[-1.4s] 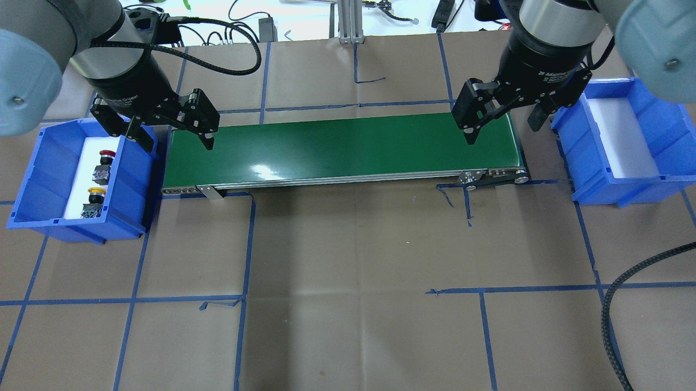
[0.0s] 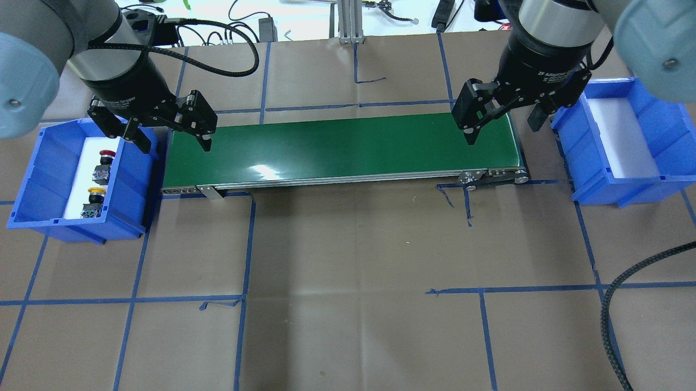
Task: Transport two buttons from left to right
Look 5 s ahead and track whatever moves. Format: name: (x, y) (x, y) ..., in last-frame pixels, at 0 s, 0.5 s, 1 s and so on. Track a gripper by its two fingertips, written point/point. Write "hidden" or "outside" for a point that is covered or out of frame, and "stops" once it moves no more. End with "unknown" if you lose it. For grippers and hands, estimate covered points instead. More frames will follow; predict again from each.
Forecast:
robot's left gripper: (149, 146)/(205, 144) (119, 142)/(175, 136) (52, 142)/(107, 135) outside/(36, 147) outside/(39, 166) (27, 186)/(70, 185) (43, 187)/(83, 188) (60, 195)/(98, 196) (70, 202)/(107, 203) (73, 200)/(102, 201) (87, 199)/(103, 199)

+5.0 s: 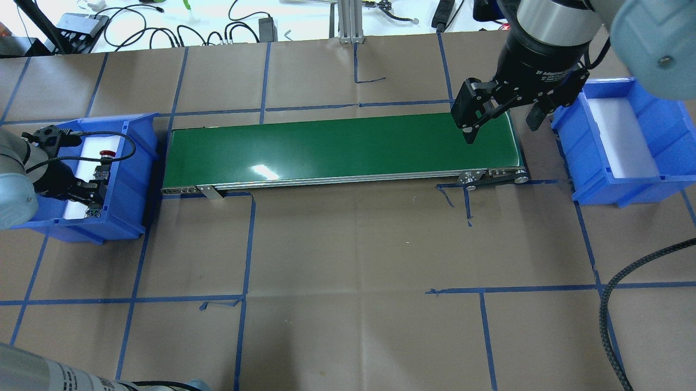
yellow-capped push button: (94, 203) (73, 188) (52, 173) (57, 157) (127, 137) (178, 138) (201, 154) (207, 153) (216, 151) (224, 151) (234, 150)
robot's left gripper: (88, 199)/(103, 199) (80, 194)/(96, 194) (43, 175)/(61, 175) (25, 150)/(44, 148) (103, 117)/(123, 115) (171, 130)/(189, 128) (189, 150)/(206, 149) (192, 146)/(210, 145) (170, 124)/(209, 120) (143, 105)/(189, 101) (114, 102)/(161, 99)

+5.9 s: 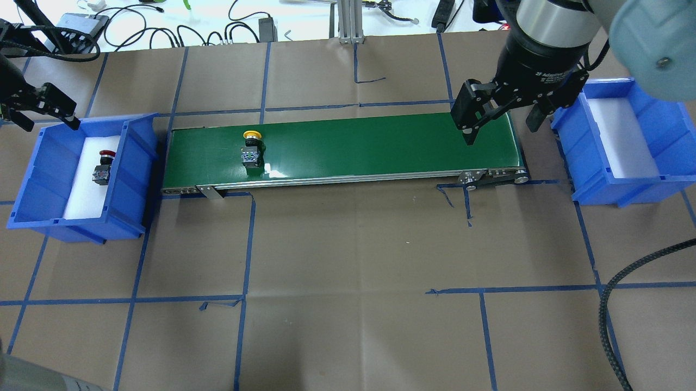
yellow-capped push button: (251, 150) (261, 148) (271, 148) (282, 148) (291, 147) (300, 146) (310, 146) (317, 145) (326, 144) (335, 144) (343, 143)
red-capped push button: (103, 167) (103, 167) (103, 167) (103, 167) (103, 167) (102, 166) (96, 161) (74, 146) (72, 125) (106, 111) (151, 120)
robot's left gripper: (27, 123)/(71, 122) (38, 129)/(79, 129) (57, 137)/(95, 137) (75, 153)/(111, 153) (81, 165)/(116, 164) (90, 167)/(109, 166) (85, 161)/(101, 160) (64, 144)/(81, 144) (49, 122)/(67, 121) (91, 105)/(109, 106) (143, 114)/(161, 114)

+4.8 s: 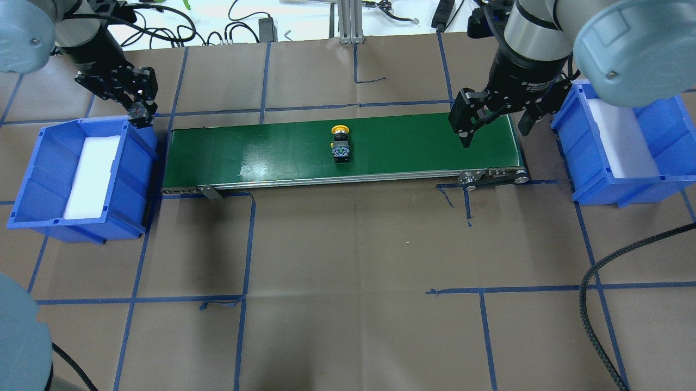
yellow-capped push button: (340, 143) (348, 143) (357, 142) (366, 142) (375, 142) (384, 141) (394, 141) (404, 140) (414, 139) (423, 138) (433, 138)
red-capped push button: (141, 112) (169, 134) (184, 148) (186, 151) (189, 151) (202, 152) (211, 150) (221, 149) (231, 149) (240, 149) (250, 149)
robot's left gripper: (126, 106)/(145, 106) (161, 131)/(178, 131) (175, 145)/(191, 146) (178, 149)/(194, 150) (179, 148)/(195, 149) (162, 135)/(198, 137) (149, 122)/(189, 125) (144, 120)/(185, 122) (148, 122)/(195, 122) (156, 130)/(208, 127) (156, 133)/(209, 131)
robot's right gripper: (466, 142)/(519, 132) (462, 139)/(514, 129) (453, 135)/(501, 126) (446, 128)/(491, 120) (442, 124)/(485, 117) (439, 123)/(481, 116) (443, 118)/(485, 112) (443, 116)/(485, 112) (431, 110)/(472, 113) (428, 114)/(469, 118) (428, 128)/(467, 132)

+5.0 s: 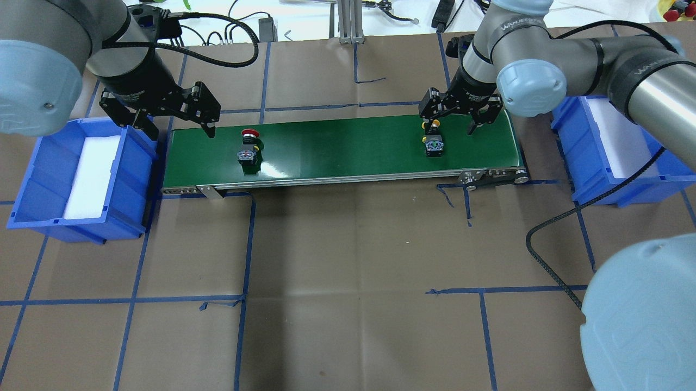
yellow-capped push button: (433, 138) (442, 137) (452, 137) (476, 130) (545, 106) (644, 98) (669, 111) (642, 132) (625, 149) (619, 158) (618, 159)
red-capped push button: (249, 149) (258, 148) (268, 148) (277, 147) (286, 147) (296, 146) (306, 145) (315, 145) (325, 144) (335, 143) (345, 142)
robot's right gripper: (428, 127)/(467, 131) (429, 136)/(467, 140) (430, 141)/(466, 144) (463, 140)/(480, 139) (524, 112)/(544, 111) (671, 94)/(695, 93) (650, 120)/(671, 120) (629, 140)/(647, 139) (615, 158)/(631, 158) (611, 164)/(630, 164) (620, 144)/(660, 143)

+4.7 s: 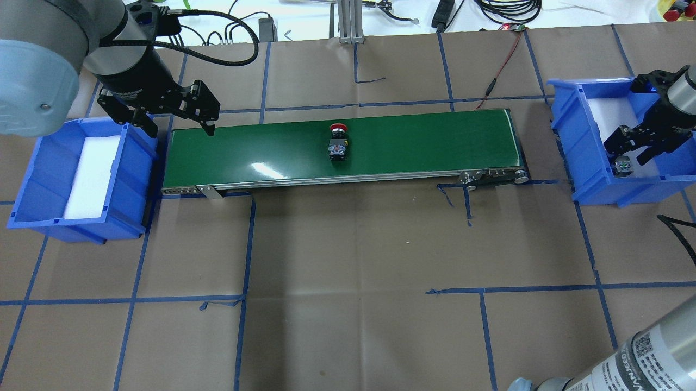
red-capped push button: (338, 142) (348, 142) (358, 141) (368, 140) (377, 140) (387, 139) (395, 139) (404, 138) (413, 137) (422, 137) (431, 136)
robot's right gripper: (607, 160)/(640, 160) (631, 134)/(674, 132) (633, 92)/(682, 91) (568, 78)/(621, 76) (533, 79)/(589, 75) (516, 88)/(572, 85) (498, 91)/(551, 92) (489, 94)/(541, 96) (483, 102)/(532, 104) (446, 117)/(489, 122) (432, 125)/(471, 130)

